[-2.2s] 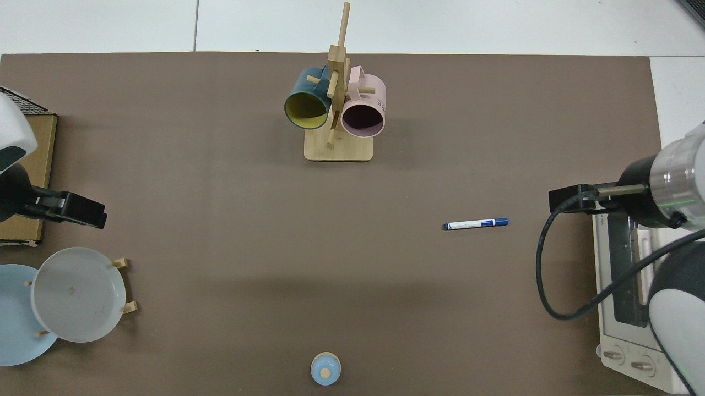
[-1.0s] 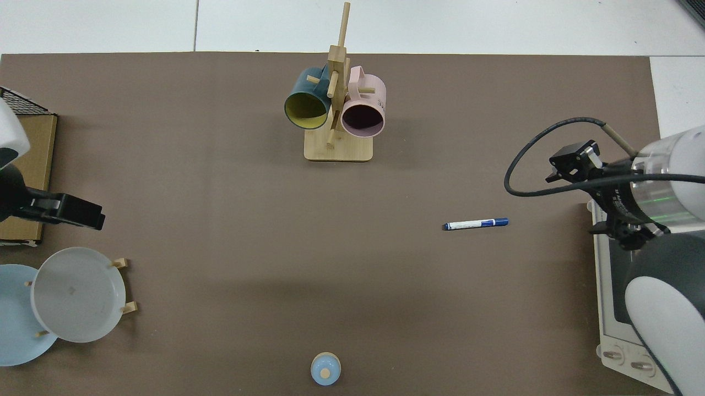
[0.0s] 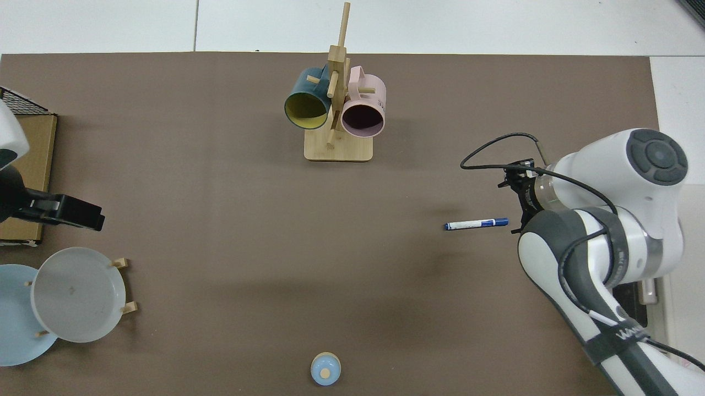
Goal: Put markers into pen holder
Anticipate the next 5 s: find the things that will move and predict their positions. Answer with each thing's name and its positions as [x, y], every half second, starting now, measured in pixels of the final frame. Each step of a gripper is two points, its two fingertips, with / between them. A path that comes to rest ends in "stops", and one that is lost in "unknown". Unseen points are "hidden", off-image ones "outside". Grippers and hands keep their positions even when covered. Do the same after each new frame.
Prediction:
blue and white marker: [476, 223] [476, 223] [476, 223] [476, 223] [476, 220] [476, 218] [490, 226] [476, 248] [434, 276] [361, 291] [315, 283]
robot's left gripper: [98, 224]/[36, 217] [98, 226]/[36, 218] [99, 226]/[37, 218] [99, 226]/[37, 218] [99, 227]/[38, 219] [97, 227]/[35, 219] [98, 227]/[36, 219] [99, 227]/[37, 219] [99, 236]/[46, 210] [124, 257]/[106, 203] [166, 278]/[158, 219]
robot's right gripper: [516, 230]/[503, 188] [494, 240]/[483, 202] [488, 239]/[478, 202] [485, 237]/[476, 201] [481, 226]/[477, 209] [480, 221]/[478, 215] [494, 229]/[492, 222] [501, 249]/[497, 240] [443, 281]/[440, 271] [372, 297]/[370, 287] [328, 289]/[328, 279]

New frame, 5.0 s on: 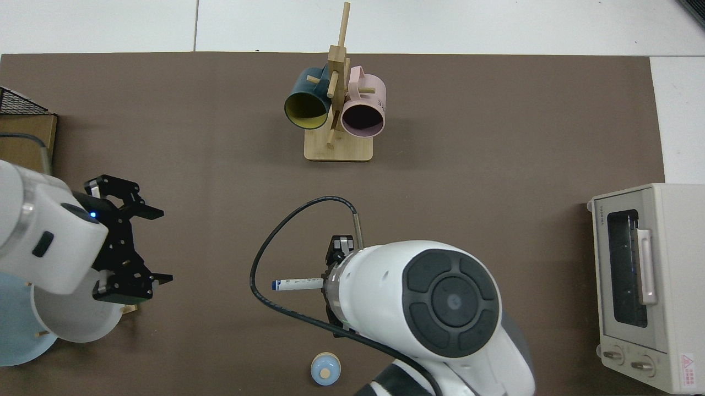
blue and white marker: [315, 283] [289, 281] [278, 282] [276, 281] [274, 280] [273, 280] [268, 280] [248, 265] [193, 239] [83, 217] hidden
robot's left gripper: [166, 278]/[158, 219] [240, 294]/[233, 239] [269, 296]/[262, 248] [279, 298]/[273, 257] [278, 287]/[276, 273] [277, 287]/[275, 275] [277, 287]/[274, 275] [255, 277]/[251, 266] [181, 253]/[176, 243] [64, 237]/[58, 227] outside
robot's right gripper: [328, 289]/[328, 279] [302, 286]/[303, 276] [294, 288]/[294, 278] [292, 286]/[292, 276] [292, 285]/[292, 275] [292, 286]/[292, 276] [295, 296]/[293, 256] [352, 296]/[328, 244] [478, 236]/[434, 200] [569, 205]/[511, 191] [597, 195]/[536, 187]

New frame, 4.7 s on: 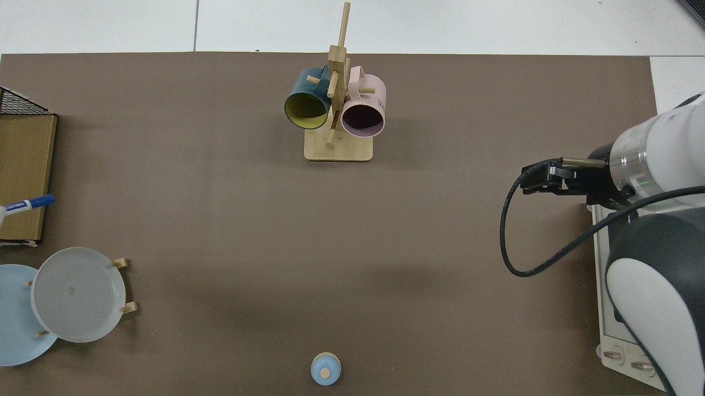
robot's right gripper: [587, 198]/[527, 189] [606, 194]/[545, 189] [620, 196]/[555, 191] [619, 201]/[554, 196] [621, 211]/[556, 206] stops

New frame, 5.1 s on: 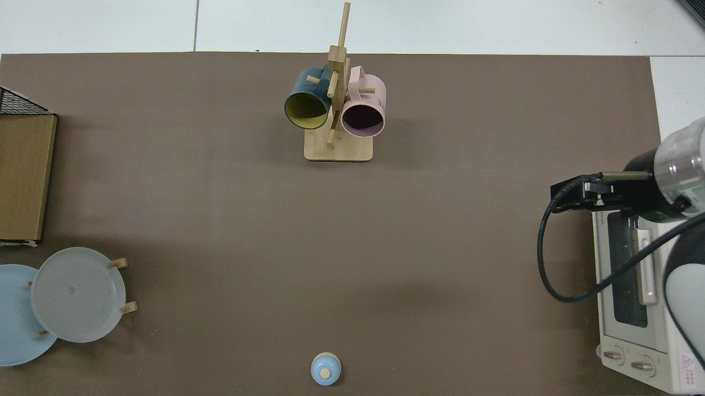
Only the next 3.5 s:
robot's left gripper: outside outside outside outside outside [76, 225]/[18, 203] [81, 223]/[21, 205] [78, 217]/[18, 198]

